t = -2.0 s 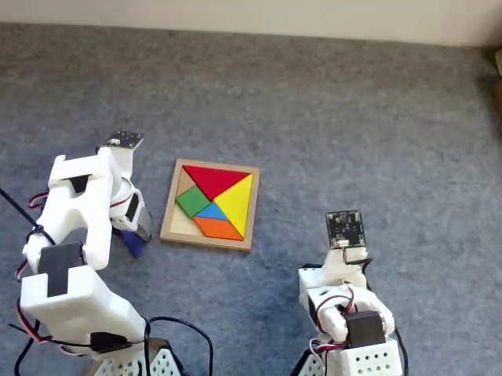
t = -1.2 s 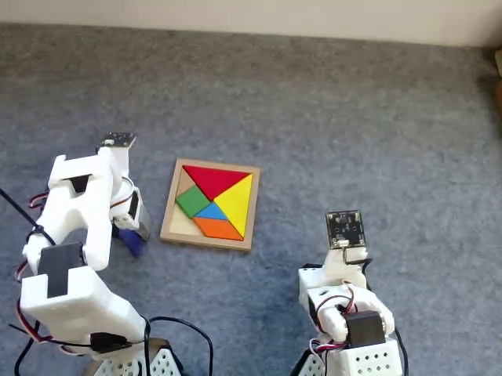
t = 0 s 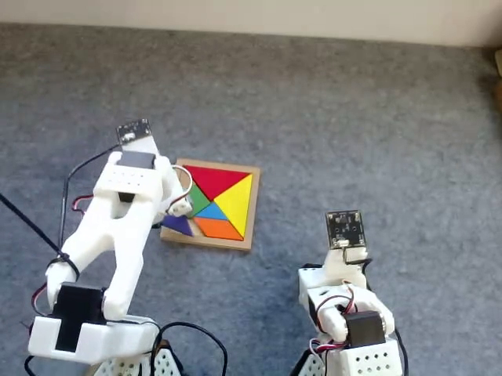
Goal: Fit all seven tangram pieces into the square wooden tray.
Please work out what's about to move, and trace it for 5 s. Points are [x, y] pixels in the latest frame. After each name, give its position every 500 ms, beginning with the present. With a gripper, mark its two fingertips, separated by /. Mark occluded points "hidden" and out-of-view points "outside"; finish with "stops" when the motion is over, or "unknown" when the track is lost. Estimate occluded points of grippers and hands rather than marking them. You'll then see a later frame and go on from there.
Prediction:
purple triangle tangram piece: [177, 219] [183, 215] [186, 212] [186, 211] [186, 212] [186, 212] [186, 212] [188, 216] [189, 220] [189, 223] [187, 224]
left gripper: [155, 227]/[185, 215] [157, 228]/[192, 207] [158, 225]/[197, 196] [161, 204]/[199, 181] [163, 192]/[209, 188] [164, 202]/[209, 201] [165, 213]/[209, 215] [170, 216]/[213, 220] [171, 217]/[212, 221] [172, 218]/[212, 222] [164, 218]/[205, 219]

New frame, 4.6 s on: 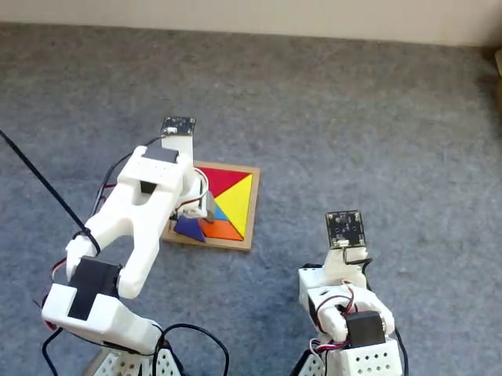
left gripper: [172, 219]/[212, 222] [162, 218]/[203, 219] [153, 217]/[194, 215] [148, 220]/[190, 217] [147, 226]/[189, 222] [143, 227]/[184, 222] [143, 223]/[183, 219] [140, 224]/[178, 219] [132, 227]/[165, 220] [128, 215]/[153, 208] [127, 192]/[141, 189]

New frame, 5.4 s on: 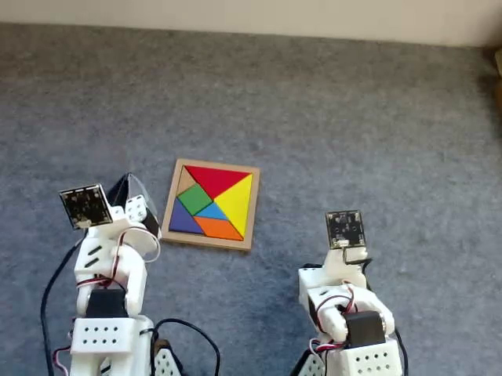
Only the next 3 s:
left gripper: [126, 174]/[132, 173] [132, 204]/[137, 204] [133, 237]/[140, 237] [132, 246]/[138, 246] stops
right gripper: [334, 267]/[328, 267] [334, 267]/[328, 267] [334, 267]/[328, 267] [334, 267]/[328, 267] [338, 267]/[331, 267] [343, 267]/[337, 267] [349, 267]/[343, 266]

